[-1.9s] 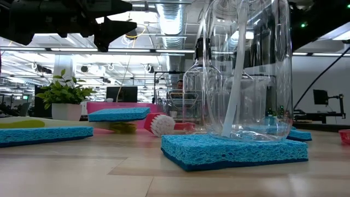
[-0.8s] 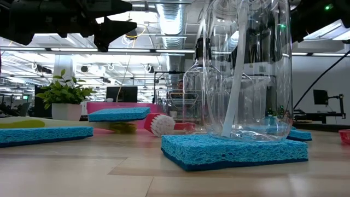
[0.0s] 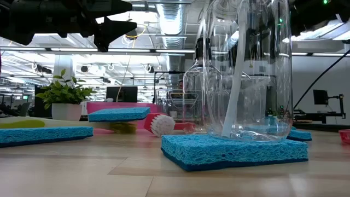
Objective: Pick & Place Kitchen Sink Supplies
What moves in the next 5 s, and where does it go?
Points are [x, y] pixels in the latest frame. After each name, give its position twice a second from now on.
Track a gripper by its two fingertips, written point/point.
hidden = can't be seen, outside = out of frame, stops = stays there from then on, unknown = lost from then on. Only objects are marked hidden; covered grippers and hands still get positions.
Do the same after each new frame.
clear soap pump bottle: [238, 88] [234, 55] [231, 43] [228, 31] [227, 37] [229, 57] [231, 78] [231, 89] [231, 97] [230, 101] [230, 102]
right gripper: [230, 49]/[229, 53] [218, 25]/[219, 29] outside outside [221, 4]/[222, 8] [218, 15]/[220, 20] [220, 37]/[222, 41] [221, 49]/[224, 53] [221, 57]/[226, 60] [217, 60]/[230, 67] [217, 61]/[230, 67]

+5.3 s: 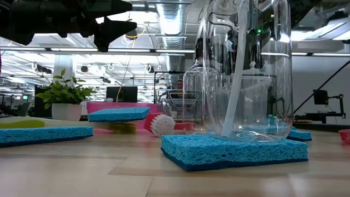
right gripper: [217, 61]/[230, 68] [217, 62]/[230, 69] [219, 61]/[230, 66] [221, 58]/[231, 62] [224, 44]/[234, 50] [246, 22]/[253, 30] [261, 4]/[262, 14] [266, 2]/[264, 9] [265, 0]/[262, 3] [258, 0]/[255, 0] [254, 0]/[252, 0]

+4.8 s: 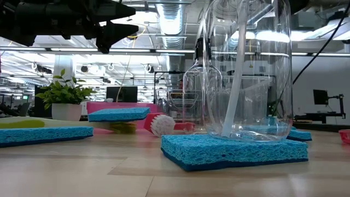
clear soap pump bottle: [247, 59] [245, 59] [247, 59] [247, 59] [245, 59] [247, 59] [250, 59] [252, 59] [252, 59] [251, 49] [252, 21]

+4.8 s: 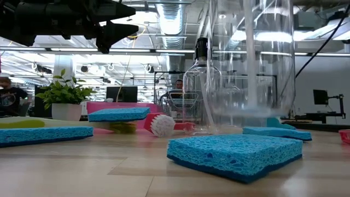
clear soap pump bottle: [251, 35] [253, 0] [252, 0] [244, 0] [241, 5] [238, 18] [237, 31] [242, 39] [244, 49] [244, 60] [246, 72]
right gripper: outside outside outside outside outside outside [235, 0]/[236, 0] [233, 5]/[235, 8] [231, 14]/[234, 18] [229, 25]/[232, 29] [231, 24]/[232, 34]

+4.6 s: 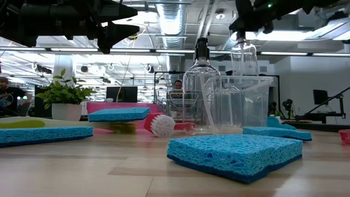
clear soap pump bottle: [244, 62] [247, 75] [250, 88] [251, 99] stops
left gripper: [138, 12]/[140, 29] [138, 12]/[140, 29] [138, 12]/[140, 29] [139, 11]/[141, 28] [142, 7]/[146, 24] [146, 2]/[152, 19] [170, 9]/[171, 24] [155, 22]/[158, 37] [128, 26]/[133, 39] [123, 31]/[128, 44] [121, 32]/[127, 45]
right gripper: [229, 27]/[232, 31] [231, 24]/[232, 35] [234, 20]/[233, 39] [236, 17]/[234, 41] [238, 20]/[235, 35] [240, 22]/[237, 30] [252, 23]/[247, 28] [257, 21]/[254, 26] [238, 35]/[238, 41] [221, 40]/[223, 48] [204, 38]/[207, 48]

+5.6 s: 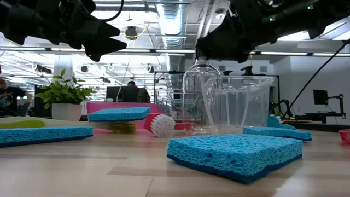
clear soap pump bottle: [202, 92] [202, 92] [202, 92] [202, 92] [202, 92] [201, 92] [200, 92] [200, 92] [202, 86] [212, 64] [221, 43]
right gripper: [197, 41]/[200, 50] [197, 41]/[200, 50] [195, 42]/[198, 51] [190, 47]/[194, 56] [186, 47]/[191, 56] [186, 46]/[191, 53] [187, 46]/[190, 52] [188, 46]/[190, 52] [191, 41]/[194, 47] [205, 27]/[207, 30] [219, 12]/[221, 13]

